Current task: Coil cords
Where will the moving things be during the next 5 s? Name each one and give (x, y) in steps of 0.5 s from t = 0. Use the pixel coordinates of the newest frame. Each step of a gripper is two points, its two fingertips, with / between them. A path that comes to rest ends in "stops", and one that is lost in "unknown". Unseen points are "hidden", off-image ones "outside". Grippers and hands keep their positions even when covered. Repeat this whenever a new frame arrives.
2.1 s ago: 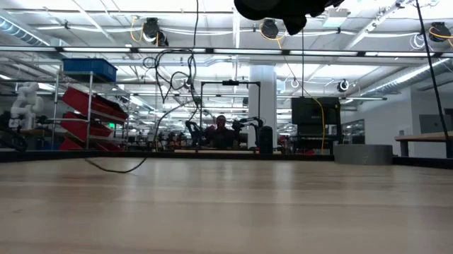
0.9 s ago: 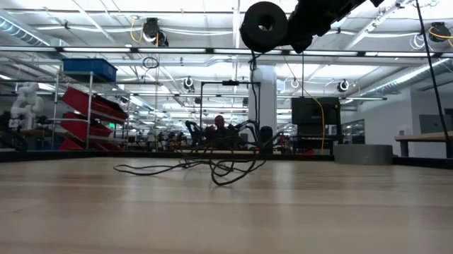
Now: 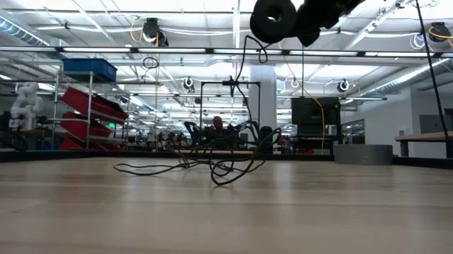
black spool: (273, 19) (277, 13) (280, 13) (280, 13) (280, 13) (280, 13) (279, 13) (272, 5) hidden hidden hidden
robot's left gripper: outside outside outside outside outside (272, 5)/outside (275, 3)/(275, 2) outside outside outside outside
robot's right gripper: (283, 33)/(283, 33) (286, 27)/(285, 27) (288, 29)/(288, 29) (287, 29)/(287, 29) (287, 29)/(287, 29) (287, 29)/(287, 29) (285, 26)/(285, 26) outside/(298, 2) outside outside outside

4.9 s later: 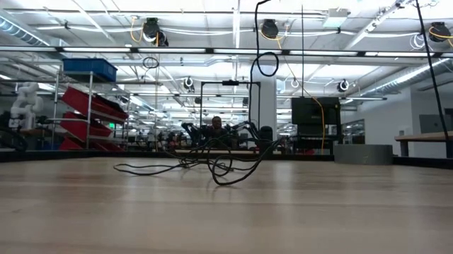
black cord: (226, 135) (225, 135) (228, 135) (231, 135) (231, 136) (232, 137) (231, 137) (229, 137) (223, 135) (202, 126) (187, 124)
robot's left gripper: outside outside outside outside (290, 11)/outside (304, 12)/outside (302, 24)/(318, 3) (299, 30)/(309, 19) (283, 10)/(283, 10) outside outside

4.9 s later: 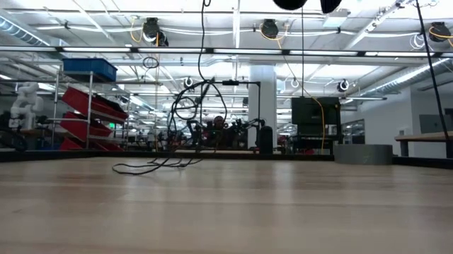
black cord: (184, 123) (198, 127) (212, 131) (225, 135) (231, 138) (233, 136) (235, 135) (241, 136) (241, 138) (243, 140) (246, 139)
black spool: (290, 0) (275, 5) (259, 9) (247, 11) (251, 2) (258, 1) (265, 0) (267, 0) (269, 1) (271, 2) hidden
robot's left gripper: outside outside outside outside (273, 1)/(274, 0) (270, 7)/(271, 5) outside outside outside (310, 6)/(312, 4) (302, 21)/(313, 10)
robot's right gripper: outside outside (261, 7)/(261, 7) (262, 8)/(262, 8) outside outside outside outside outside outside outside

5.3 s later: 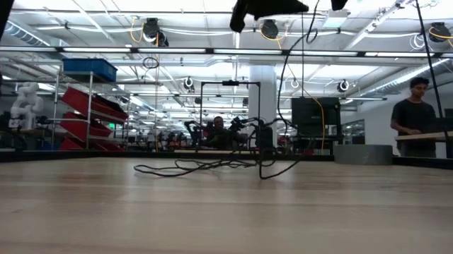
black cord: (248, 137) (255, 140) (257, 141) (257, 141) (257, 142) (251, 143) (252, 144) (264, 143) stops
robot's left gripper: (309, 5)/outside (290, 25)/(303, 18) (287, 44)/(299, 36) (291, 64)/(302, 59) (295, 60)/(296, 60) (257, 100)/(257, 100) (239, 76)/(242, 75) (254, 17)/(267, 8) (294, 27)/(308, 18) (303, 34)/(313, 27) (305, 41)/(310, 38)

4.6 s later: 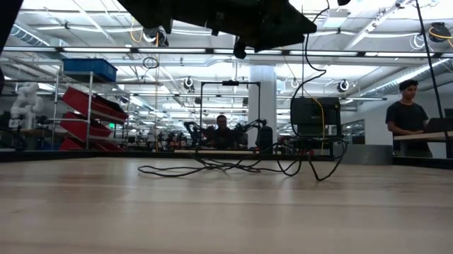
black cord: (264, 143) (263, 143) (263, 144) (261, 144) (260, 141) (257, 139) (252, 136) (247, 133) (245, 133) (242, 129) (239, 124)
black spool: hidden hidden hidden hidden hidden (295, 0) (293, 2) (291, 6) (282, 20) (277, 29) (275, 38)
robot's left gripper: (304, 36)/(313, 30) (306, 43)/(309, 40) (298, 58)/(299, 58) (290, 71)/(290, 70) (269, 64)/(269, 64) (255, 46)/(255, 46) (243, 36)/(243, 36) (241, 32)/(241, 31) (235, 31)/(235, 31) (226, 29)/(226, 29) (232, 13)/(232, 13)
robot's right gripper: outside outside outside outside outside outside outside (300, 4)/(300, 4) (285, 24)/(285, 24) (285, 26)/(285, 26) (283, 37)/(283, 37)

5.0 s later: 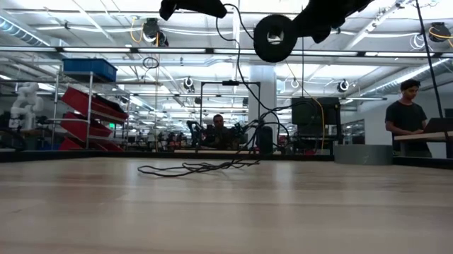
black cord: (239, 124) (241, 125) (250, 134) (254, 138) (253, 135) (252, 131) (251, 129) (251, 127) (257, 126) (263, 125) (265, 126)
black spool: (275, 38) (259, 50) (256, 49) (255, 48) (255, 42) (265, 25) (276, 1) (282, 0) hidden hidden hidden
robot's left gripper: (232, 13)/(232, 13) (243, 10)/(244, 10) (273, 0)/(273, 0) (279, 17)/(281, 15) (276, 10)/outside outside (276, 19)/(292, 4) outside (285, 24)/(301, 13) (300, 20)/(313, 9) (304, 26)/(308, 23)
robot's right gripper: (283, 37)/(283, 37) (271, 44)/(271, 44) (269, 43)/(269, 43) (268, 41)/(268, 41) (267, 39)/(267, 39) (280, 20)/(280, 20) outside outside outside outside outside

